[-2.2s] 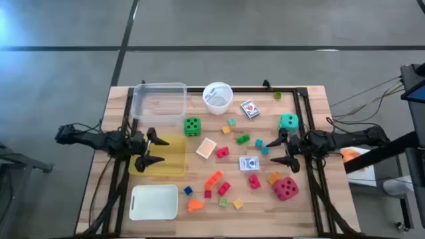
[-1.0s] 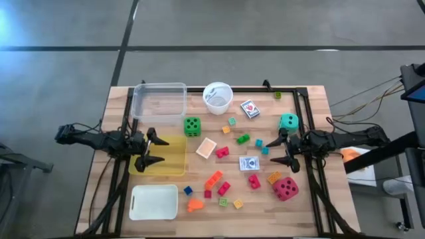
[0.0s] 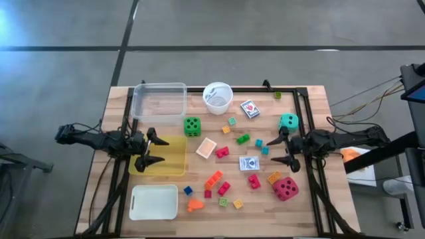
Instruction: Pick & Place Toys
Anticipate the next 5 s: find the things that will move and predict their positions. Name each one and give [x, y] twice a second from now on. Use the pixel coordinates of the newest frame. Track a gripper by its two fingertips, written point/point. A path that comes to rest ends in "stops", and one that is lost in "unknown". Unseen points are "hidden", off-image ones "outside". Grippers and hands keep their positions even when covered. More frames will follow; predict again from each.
robot's left gripper: [169, 145]/[164, 160] [169, 145]/[164, 160] [165, 133]/[162, 146] [161, 116]/[157, 123] [166, 120]/[162, 125] [168, 122]/[170, 129] [167, 122]/[170, 129] [167, 123]/[170, 129] stops
robot's right gripper: [270, 159]/[266, 146] [278, 144]/[275, 130] [274, 131]/[277, 123] [275, 126]/[277, 115] [275, 121]/[278, 108] [271, 126]/[277, 114] [275, 127]/[283, 115] [279, 123]/[291, 116] [279, 120]/[291, 115] [279, 121]/[291, 118] [281, 124]/[293, 121]

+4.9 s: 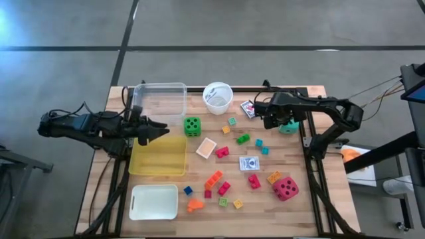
large teal die: [288, 123] [288, 123] [290, 123] [285, 122] [267, 122] [241, 121] [219, 121] [205, 121] stops
robot's left gripper: [168, 126]/[169, 131] [168, 129]/[169, 134] [168, 129]/[169, 135] [168, 129]/[169, 135] [169, 128]/[171, 131] [184, 131]/[189, 130] [198, 130]/[206, 130] [197, 127]/[208, 126] [197, 123]/[208, 123] [202, 123]/[207, 124] [199, 125]/[204, 126]
robot's right gripper: [282, 123]/[294, 120] [281, 126]/[293, 122] [284, 125]/[290, 123] [280, 124]/[285, 122] [271, 117]/[273, 116] [248, 114]/[248, 114] [226, 120]/[226, 120] [212, 120]/[212, 120] [210, 124]/[210, 124] [209, 129]/[209, 129] [209, 129]/[210, 128]

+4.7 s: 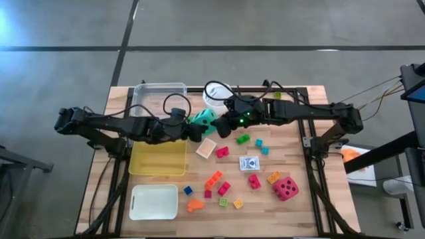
large teal die: [204, 121] [203, 123] [184, 132] [166, 140] [153, 146] [148, 148] [146, 148] stops
robot's left gripper: [201, 124]/[207, 125] [199, 126]/[204, 128] [191, 137]/[196, 141] [158, 142]/[164, 145] [147, 150]/[154, 153] [144, 146]/[150, 150] [141, 149]/[146, 153] [144, 148]/[149, 152] [138, 149]/[143, 153] [135, 147]/[148, 157] [140, 146]/[150, 154]
robot's right gripper: [209, 129]/[209, 129] [208, 132]/[211, 128] [216, 136]/[223, 125] [225, 135]/[233, 125] [229, 137]/[238, 126] stops

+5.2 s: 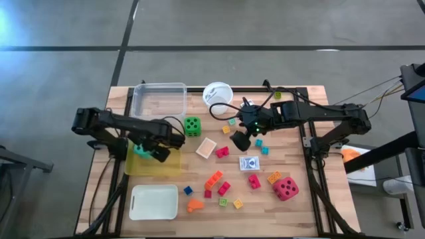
green toy brick: hidden hidden [243, 139] hidden hidden hidden [243, 137] [234, 133] [222, 125] [212, 121] [208, 121]
robot's left gripper: [139, 145]/[150, 153] [165, 144]/[174, 151] [179, 140]/[183, 146] [178, 143]/[182, 149] [178, 143]/[182, 150] [177, 144]/[181, 150] [178, 143]/[182, 149] [186, 133]/[189, 140] [199, 127]/[200, 137] [210, 122]/[213, 132] [212, 122]/[215, 132]
robot's right gripper: [231, 138]/[239, 126] [234, 136]/[242, 123] [237, 142]/[237, 127] [242, 146]/[240, 138] [240, 145]/[238, 137] [242, 146]/[240, 140] [240, 149]/[240, 145] [229, 138]/[230, 134] [218, 120]/[218, 118] [208, 119]/[208, 117] [201, 121]/[200, 118]

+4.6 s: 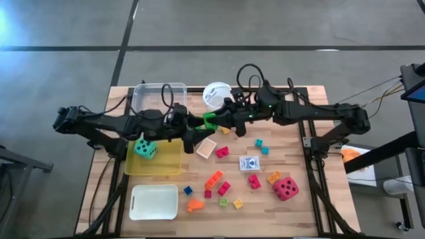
green toy brick: [210, 121] [207, 121] [205, 120] [199, 128] [174, 160] [162, 187] [160, 200] hidden hidden hidden hidden
robot's left gripper: [211, 121]/[214, 132] [212, 122]/[215, 132] [213, 124]/[214, 129] [205, 134]/[206, 138] [171, 167]/[173, 171] [157, 195]/[158, 200] [153, 204]/[154, 210] [160, 199]/[161, 205] [161, 198]/[162, 203] [161, 198]/[162, 204] [157, 195]/[159, 212]
robot's right gripper: [206, 120]/[205, 118] [201, 121]/[200, 118] [201, 121]/[200, 118] [202, 126]/[200, 116] [207, 129]/[208, 119] [217, 132]/[218, 122] [221, 143]/[222, 131] [226, 149]/[228, 136] [230, 146]/[231, 132] stops

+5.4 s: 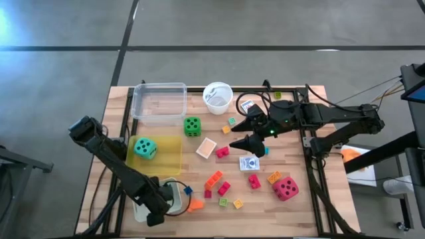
blue playing card box: [249, 163] [249, 163] [249, 163] [249, 163] [249, 163] [249, 163] [249, 163] [248, 163] [247, 163] [242, 157] [236, 150]
robot's left gripper: [158, 199]/[160, 215] [158, 194]/[162, 208] [171, 162]/[178, 170] [178, 154]/[185, 161] [184, 149]/[189, 157] [184, 147]/[188, 156] [184, 143]/[188, 152] [184, 141]/[188, 151] [183, 142]/[188, 151] [183, 142]/[188, 151] [185, 141]/[190, 146]
robot's right gripper: [230, 146]/[232, 132] [240, 140]/[247, 128] [246, 152]/[249, 135] [250, 162]/[252, 146] [250, 165]/[251, 149] [249, 170]/[250, 154] [249, 172]/[249, 156] [249, 171]/[249, 157] [250, 172]/[250, 157] [250, 170]/[250, 158] [243, 165]/[245, 153]

